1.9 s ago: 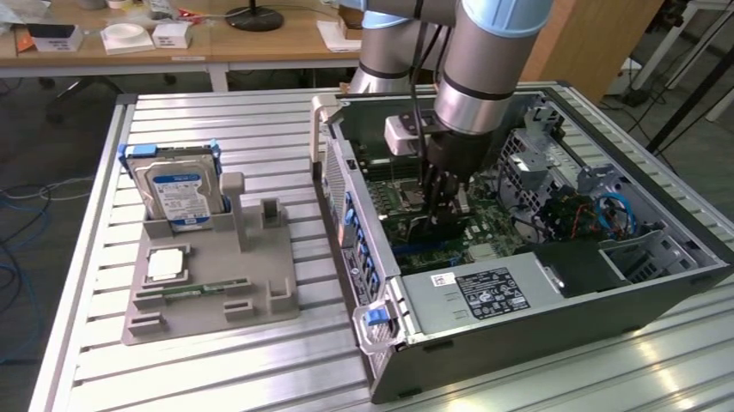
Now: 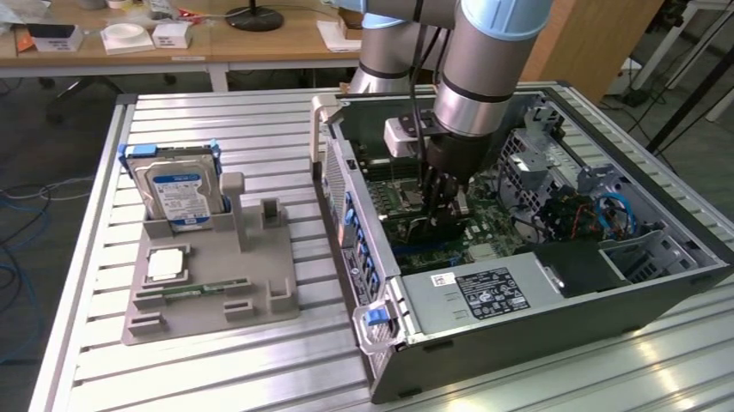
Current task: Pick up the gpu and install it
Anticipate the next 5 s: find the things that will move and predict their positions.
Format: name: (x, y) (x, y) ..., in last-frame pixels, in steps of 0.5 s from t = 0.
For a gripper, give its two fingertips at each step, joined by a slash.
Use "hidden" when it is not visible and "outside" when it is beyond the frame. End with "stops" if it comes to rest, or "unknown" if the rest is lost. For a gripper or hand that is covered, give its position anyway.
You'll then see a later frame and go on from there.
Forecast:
gripper: (426, 222)/(430, 230) (426, 223)/(430, 231) (426, 224)/(430, 232) (426, 225)/(429, 233) (426, 225)/(429, 233) (425, 224)/(429, 233) (425, 222)/(431, 234) (426, 218)/(432, 230) (429, 211)/(434, 223) (430, 207)/(436, 219) (433, 208)/(434, 212)

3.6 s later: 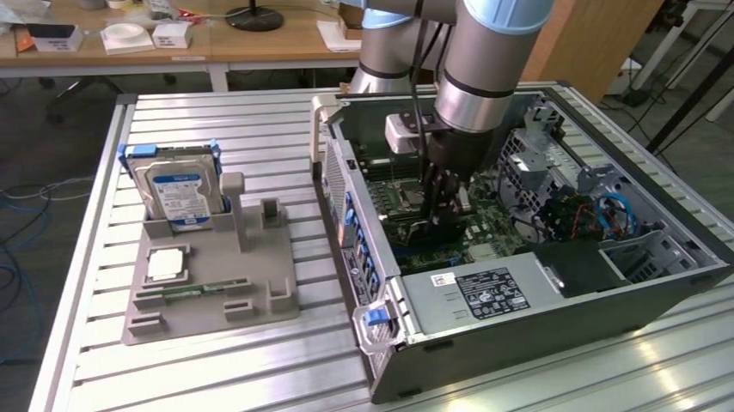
gripper: (427, 217)/(432, 229) (429, 210)/(435, 222) (430, 206)/(436, 219) (433, 209)/(434, 211) stops

